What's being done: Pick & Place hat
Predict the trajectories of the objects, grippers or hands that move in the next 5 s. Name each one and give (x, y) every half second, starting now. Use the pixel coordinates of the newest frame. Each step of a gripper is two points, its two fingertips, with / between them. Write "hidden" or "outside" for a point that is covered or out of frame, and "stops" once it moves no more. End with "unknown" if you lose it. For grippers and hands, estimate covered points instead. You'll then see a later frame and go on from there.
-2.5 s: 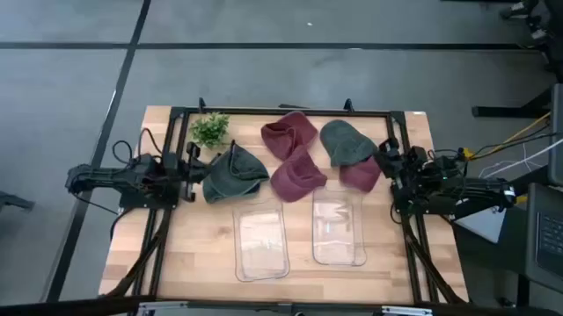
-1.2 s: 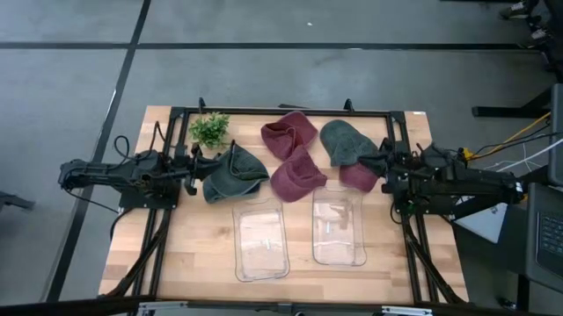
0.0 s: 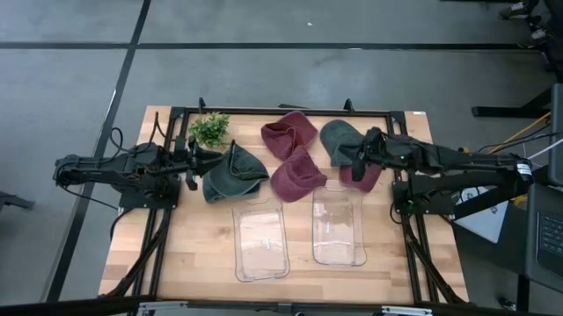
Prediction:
dark green cap: (238, 171) (238, 171) (238, 171) (238, 171) (238, 171) (238, 171) (238, 171) (238, 171) (237, 170) (243, 159) (264, 154)
robot's left gripper: (224, 155)/(224, 160) (227, 157)/(227, 162) (227, 163)/(229, 169) (219, 156)/(224, 159) (209, 164)/(214, 167) (205, 161)/(211, 164) (213, 163)/(218, 165) (213, 165)/(218, 168) (216, 165)/(216, 166) (223, 159)/(223, 159) (237, 152)/(237, 152)
robot's right gripper: (338, 148)/(339, 146) (338, 150)/(343, 141) (342, 140)/(349, 131) (338, 138)/(345, 129) (336, 136)/(343, 127) (335, 139)/(342, 129) (335, 140)/(341, 130) (334, 141)/(340, 132) (334, 141)/(340, 132) (327, 145)/(332, 135) (312, 142)/(314, 132)

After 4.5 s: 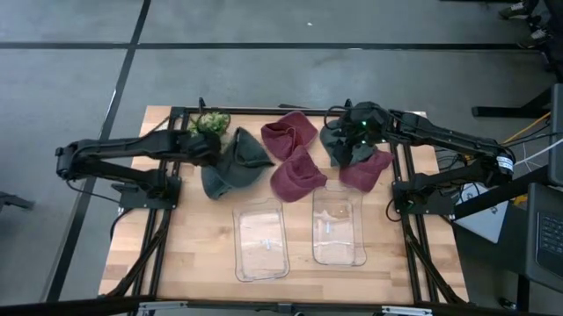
dark green cap: (243, 159) (264, 154) (272, 158) (276, 162) (282, 159) (325, 153) (347, 176) (334, 205) (324, 219) (328, 219) (320, 229)
robot's left gripper: (223, 159)/(223, 159) (237, 152)/(237, 152) (243, 154)/(243, 154) (246, 154)/(246, 154) (246, 148)/(247, 150) (242, 142)/(244, 152) (230, 116)/(235, 125) (225, 106)/(231, 116) stops
robot's right gripper: (327, 145)/(332, 135) (312, 142)/(314, 132) (302, 144)/(302, 135) (292, 150)/(292, 141) (291, 148)/(291, 148) (321, 143)/(321, 143) (340, 168)/(340, 168) (332, 190)/(332, 190) (320, 204)/(320, 204) (329, 205)/(330, 205) (318, 218)/(318, 218)

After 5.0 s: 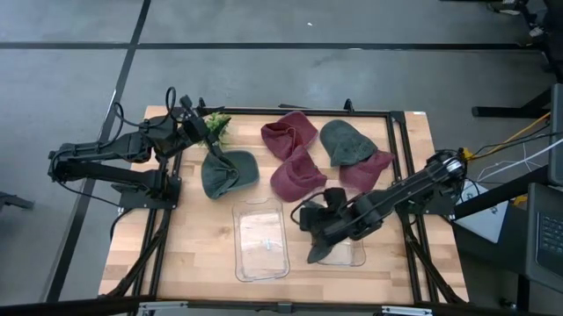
dark green cap: (229, 173) (229, 173) (229, 173) (229, 173) (229, 173) (229, 173) (231, 174) (235, 176) (239, 177) (246, 171) (255, 159)
robot's left gripper: (225, 108)/(231, 117) (226, 108)/(231, 118) (231, 121)/(234, 132) (214, 142)/(219, 150) (195, 170)/(203, 172) (198, 176)/(206, 176) (201, 178)/(209, 179) (200, 181)/(207, 182) (211, 182)/(212, 182) (233, 161)/(233, 161) (247, 146)/(247, 147)
robot's right gripper: (318, 218)/(318, 218) (311, 221)/(314, 221) (314, 213)/(325, 211) (307, 157)/(316, 150) (318, 137)/(325, 126) (322, 140)/(327, 127) (326, 139)/(330, 125) (325, 141)/(329, 128) (325, 141)/(329, 128) (323, 142)/(326, 128) (321, 143)/(324, 128)

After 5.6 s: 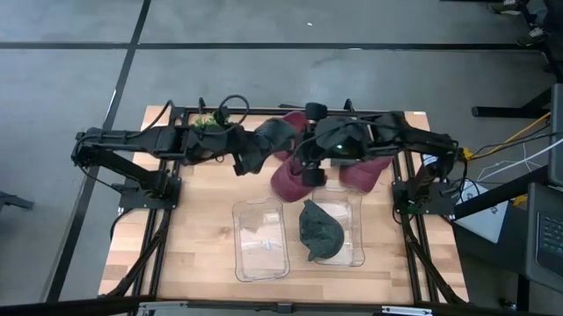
dark green cap: (267, 145) (267, 149) (268, 150) (268, 149) (269, 147) (290, 138) (292, 143) (302, 164) (311, 187) (321, 211) (326, 225)
robot's left gripper: (258, 135)/(258, 135) (259, 144)/(259, 144) (258, 143)/(258, 144) (257, 141)/(257, 142) (255, 137)/(256, 139) (250, 129)/(252, 138) (236, 122)/(241, 130) (216, 111)/(222, 119) (211, 109)/(216, 117) stops
robot's right gripper: (287, 149)/(288, 138) (276, 141)/(278, 131) (281, 140)/(284, 131) (277, 142)/(279, 134) (278, 134)/(278, 134) (288, 121)/(289, 121) (336, 115)/(336, 115) (338, 141)/(338, 141) (340, 162)/(340, 162) (348, 196)/(348, 196) (336, 233)/(336, 233)

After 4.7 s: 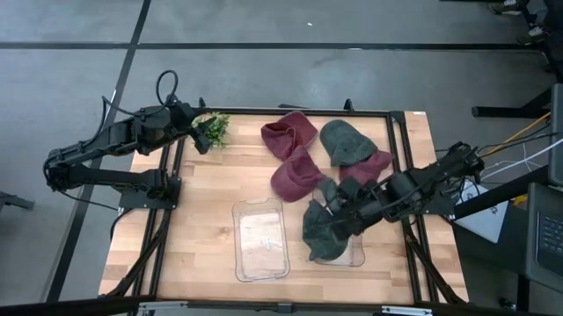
robot's right gripper: (339, 212)/(339, 212) (335, 244)/(335, 244) (329, 257)/(330, 256) (321, 251)/(326, 244) (320, 193)/(326, 187) (329, 127)/(333, 124) (359, 143)/(361, 139) (352, 157)/(353, 152) (350, 163)/(352, 154) stops

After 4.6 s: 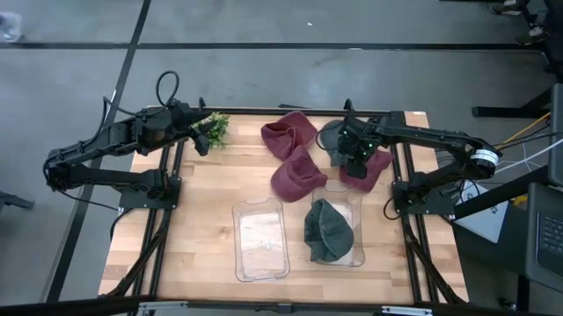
dark green cap: (347, 144) (347, 144) (347, 144) (346, 143) (344, 142) (344, 139) (340, 141) (339, 140) (336, 133) (332, 125) (321, 119)
robot's right gripper: (349, 165)/(350, 156) (349, 163)/(350, 154) (347, 163)/(348, 155) (347, 161)/(347, 160) (347, 161)/(347, 160) (342, 138)/(342, 138) (344, 128)/(344, 128) (345, 128)/(345, 128) (340, 113)/(340, 113) (338, 108)/(338, 108) (325, 104)/(325, 104)

